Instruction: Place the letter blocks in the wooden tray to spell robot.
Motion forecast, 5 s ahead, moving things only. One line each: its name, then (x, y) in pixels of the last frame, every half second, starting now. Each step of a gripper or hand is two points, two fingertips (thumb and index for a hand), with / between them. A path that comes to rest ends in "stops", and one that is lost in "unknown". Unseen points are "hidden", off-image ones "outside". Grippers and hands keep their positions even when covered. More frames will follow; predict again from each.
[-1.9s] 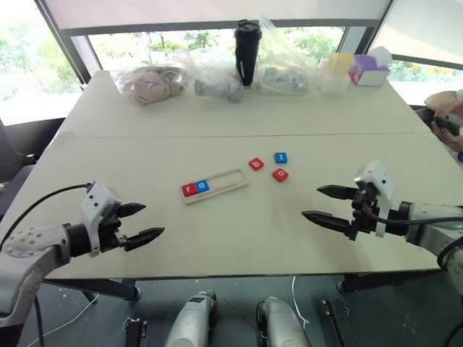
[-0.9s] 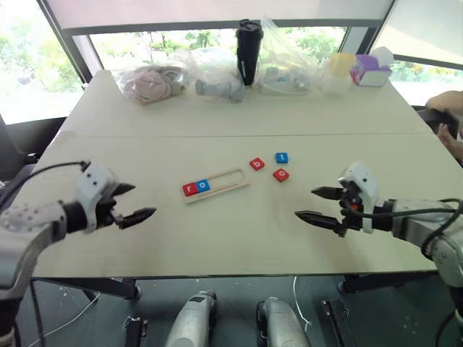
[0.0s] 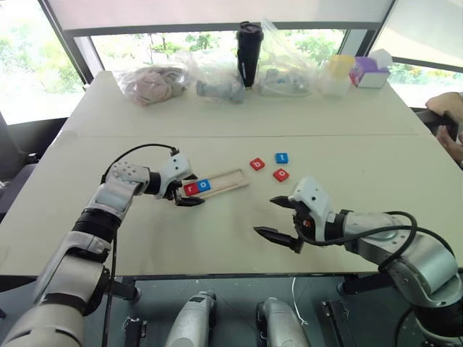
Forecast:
wooden tray: (216, 186) (211, 203) (208, 210) (202, 212) stops
red letter r block: (191, 189) (187, 202) (184, 207) (178, 209) stops
blue letter o block: (204, 185) (202, 201) (199, 207) (194, 209) stops
red letter b block: (257, 164) (257, 164) (256, 164) (250, 163) (261, 157) (292, 150) (289, 190) (288, 207) (289, 208) (287, 208) (283, 203)
left gripper: (198, 178)/(205, 201) (194, 192)/(194, 217) (190, 195)/(191, 223) (161, 177)/(172, 203) (165, 171)/(180, 197) (183, 174)/(200, 200) (185, 178)/(200, 204) (185, 191)/(196, 220) (189, 203)/(195, 235) (193, 207)/(197, 241) (175, 197)/(182, 229)
right gripper: (269, 200)/(253, 228) (282, 192)/(265, 217) (276, 165)/(254, 182) (259, 157)/(245, 172) (265, 151)/(254, 163) (294, 145)/(284, 152) (294, 186)/(283, 188) (305, 188)/(284, 194) (304, 184)/(285, 202) (293, 194)/(287, 219) (288, 198)/(284, 211)
human hand: (444, 128)/(440, 126) (443, 128)/(438, 126) (440, 127)/(436, 125) (443, 130)/(430, 120) (449, 132)/(433, 120) (451, 131)/(435, 121) (448, 129)/(432, 120) (451, 130)/(434, 121) (452, 130)/(435, 121) (449, 128)/(432, 120) (446, 126)/(430, 119)

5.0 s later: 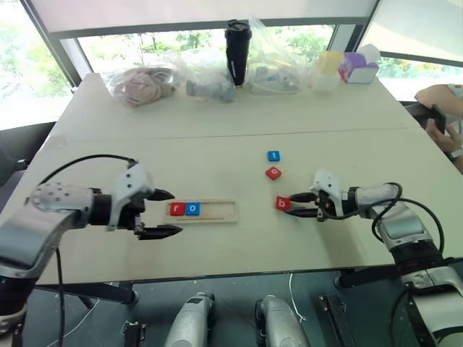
red letter b block: (283, 203) (227, 200) (214, 204) (208, 207) (202, 210) (199, 209) (199, 209) (199, 208) (202, 206) (199, 207) (199, 207)
left gripper: (175, 197)/(182, 229) (158, 203)/(168, 233) (157, 203)/(170, 231) (159, 202)/(173, 230) (158, 201)/(172, 229) (159, 201)/(173, 228) (159, 199)/(173, 226) (159, 200)/(173, 227) (172, 186)/(186, 215) (194, 166)/(208, 195) (199, 165)/(213, 193)
right gripper: (288, 198)/(284, 211) (231, 192)/(229, 207) (218, 195)/(216, 210) (213, 198)/(210, 214) (206, 201)/(204, 216) (204, 185)/(199, 211) (202, 184)/(197, 214) (202, 186)/(197, 214) (222, 134)/(208, 160) (262, 158)/(244, 173) (276, 167)/(259, 179)
human hand: (446, 126)/(430, 119) (448, 130)/(432, 120) (445, 130)/(429, 119) (444, 130)/(429, 119) (444, 130)/(428, 119) (445, 130)/(430, 119) (446, 129)/(430, 119) (446, 128)/(430, 118) outside (409, 114)/(399, 103) (412, 117)/(400, 105)

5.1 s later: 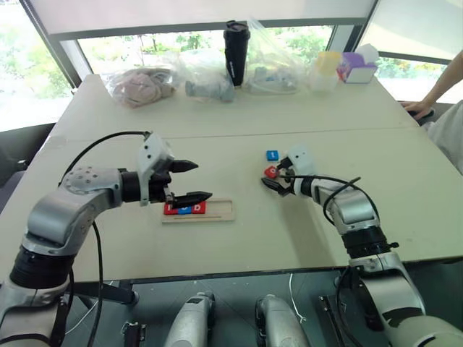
red letter o block: (272, 172) (281, 164) (285, 200) (286, 210) (286, 211) (282, 210) (280, 208) (280, 207) (279, 207) (277, 209) (274, 209)
left gripper: (199, 166)/(213, 194) (198, 170)/(212, 198) (208, 181)/(218, 212) (205, 185)/(215, 216) (198, 192)/(203, 224) (196, 195)/(204, 227) stops
right gripper: (277, 167)/(261, 179) (284, 160)/(274, 167) (291, 199)/(278, 200) (293, 206)/(264, 204) (318, 185)/(307, 214) (297, 186)/(291, 216) (278, 189)/(279, 218) (277, 196)/(278, 217) (276, 198)/(274, 219) (274, 199)/(270, 225) (275, 201)/(275, 219)
human hand: (413, 118)/(401, 105) (420, 121)/(404, 106) (425, 130)/(415, 118) outside outside outside outside outside outside outside outside

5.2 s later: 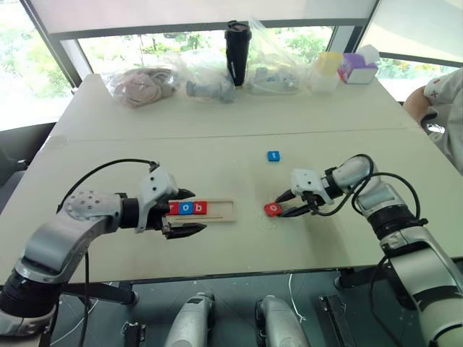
red letter o block: (273, 209) (245, 211) (245, 211) (246, 210) (237, 207) (214, 200) (216, 207) (214, 214) stops
left gripper: (195, 195)/(207, 226) (194, 194)/(205, 224) (190, 194)/(201, 224) (187, 193)/(198, 223) (180, 193)/(192, 224) (166, 198)/(177, 228) (169, 198)/(182, 228) (169, 197)/(183, 228) (170, 196)/(184, 226) stops
right gripper: (275, 202)/(277, 216) (274, 203)/(275, 210) (254, 198)/(254, 219) (250, 201)/(248, 219) (241, 200)/(238, 215) (218, 192)/(215, 207) (219, 199)/(217, 215) (215, 194)/(212, 223) (218, 184)/(213, 215) (222, 173)/(215, 202) (219, 176)/(214, 204)

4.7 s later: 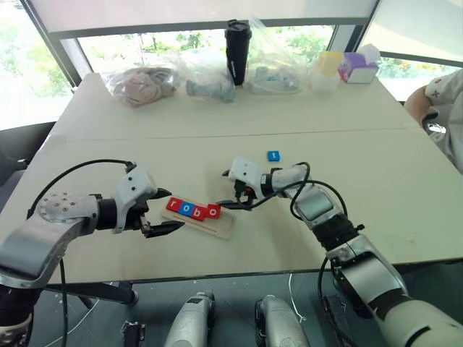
blue letter t block: (273, 155) (273, 155) (273, 155) (273, 156) (273, 155) (285, 186) (298, 198) (298, 205) (299, 206) (300, 207) (278, 196)
left gripper: (172, 194)/(185, 223) (173, 194)/(186, 223) (184, 220)/(194, 252) (178, 195)/(191, 226) (170, 182)/(183, 213) (187, 185)/(201, 214) (193, 185)/(203, 214) (190, 189)/(200, 218) (183, 191)/(192, 222) (176, 194)/(185, 226) (174, 192)/(184, 224)
right gripper: (222, 174)/(216, 202) (218, 177)/(212, 205) (285, 141)/(264, 152) (280, 149)/(256, 157) (277, 152)/(263, 157) (289, 184)/(277, 186) (304, 196)/(287, 197) (304, 198)/(279, 201) (300, 196)/(289, 211) (295, 193)/(300, 220) (279, 190)/(276, 204)

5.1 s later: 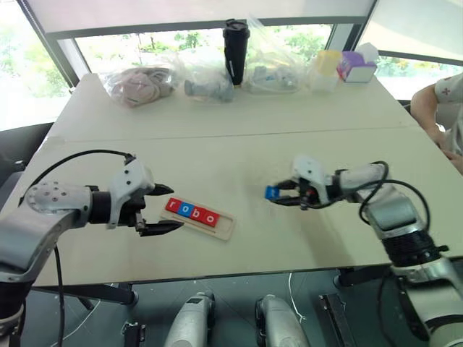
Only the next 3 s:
blue letter t block: (272, 192) (238, 208) (230, 222) (231, 217) (230, 216) (228, 217) (227, 218)
left gripper: (174, 191)/(184, 223) (176, 196)/(183, 228) (178, 200)/(186, 232) (179, 202)/(188, 233) (179, 200)/(189, 230) (182, 194)/(192, 226) (182, 194)/(192, 226)
right gripper: (274, 187)/(270, 200) (243, 203)/(233, 215) (236, 215)/(226, 230) (235, 208)/(221, 231) (236, 187)/(222, 215) (242, 175)/(231, 204) (239, 180)/(229, 210)
human hand: (446, 142)/(443, 150) outside (456, 150)/(455, 159) (456, 150)/(455, 159) (455, 149)/(454, 158) (451, 147)/(450, 156) (451, 147)/(450, 156)

